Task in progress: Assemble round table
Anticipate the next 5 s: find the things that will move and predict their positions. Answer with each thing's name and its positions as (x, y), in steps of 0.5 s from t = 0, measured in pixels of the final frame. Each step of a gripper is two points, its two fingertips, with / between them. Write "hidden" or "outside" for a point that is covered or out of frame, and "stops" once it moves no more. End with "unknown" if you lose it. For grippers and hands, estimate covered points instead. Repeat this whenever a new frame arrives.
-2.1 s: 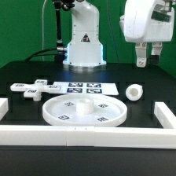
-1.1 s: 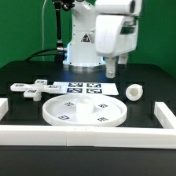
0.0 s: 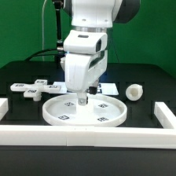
white round tabletop: (85, 111) (85, 111) (87, 111) (97, 113) (106, 115) (114, 116) (116, 117) stops
gripper: (84, 104)/(92, 95) (82, 113)/(90, 102) (83, 110)/(89, 104) (83, 110)/(89, 104) (97, 114)/(102, 108) (115, 118)/(118, 111) (115, 119)/(118, 110) (111, 103)/(117, 95) (108, 85)/(121, 81) (108, 86)/(123, 82) (108, 85)/(133, 83)

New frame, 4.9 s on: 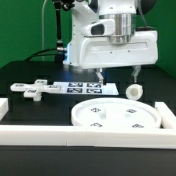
white cylindrical table leg: (134, 92) (134, 92) (134, 92) (134, 92) (134, 92) (134, 92) (134, 92) (134, 92) (133, 92) (132, 86) (133, 75)
gripper: (106, 85)/(130, 83) (111, 85)/(136, 84) (114, 85)/(137, 85) (119, 84)/(142, 85) (120, 89)/(144, 90) (120, 88)/(144, 89) (122, 92)/(145, 94) (124, 94)/(146, 96) (128, 95)/(142, 96) (126, 89)/(141, 90) (130, 79)/(145, 79)

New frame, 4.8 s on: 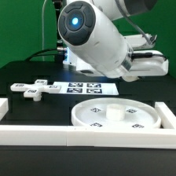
white cylindrical table leg: (130, 74) (136, 78) (134, 73) (132, 75) (129, 76) (124, 76) (118, 78) (118, 82) (118, 86) (116, 89) (117, 91)
gripper: (125, 76)/(141, 76) (130, 83)/(146, 82) (125, 73)/(143, 70) (124, 76)/(142, 73) (119, 69)/(139, 66) (117, 70)/(136, 68) (109, 72)/(128, 70) (109, 77)/(129, 75) (108, 80)/(127, 79) (108, 83)/(126, 81) (107, 85)/(126, 84)

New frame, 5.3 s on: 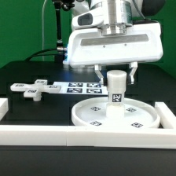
gripper: (107, 86)/(126, 84) (101, 86)/(131, 84) (100, 77)/(131, 74) (101, 77)/(132, 74) (103, 80)/(133, 74) (103, 81)/(131, 75) (109, 83)/(125, 76) (111, 86)/(118, 77) (114, 91)/(115, 82) (113, 90)/(114, 84) (113, 90)/(114, 84)

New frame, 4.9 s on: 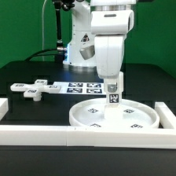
white cylindrical table leg: (114, 92) (113, 92) (113, 92) (114, 92) (114, 93) (113, 93) (114, 93) (117, 93) stops
gripper: (113, 90)/(114, 84) (108, 91)/(116, 85) (106, 90)/(120, 86) (105, 90)/(122, 86) (105, 89)/(124, 88) (106, 88)/(122, 89) (110, 87)/(120, 90) (116, 87)/(117, 91) (120, 86)/(115, 92) (121, 84)/(118, 92) (114, 86)/(123, 91)

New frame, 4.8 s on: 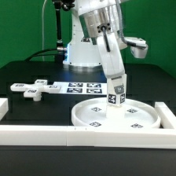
gripper: (118, 85)/(121, 92) (110, 86)/(128, 89) (107, 86)/(135, 86) (105, 89)/(134, 84) (105, 91)/(130, 84) (112, 93)/(126, 85) (116, 94)/(120, 86) (126, 94)/(117, 86) (126, 94)/(110, 86) (122, 93)/(112, 88) (120, 93)/(112, 88)

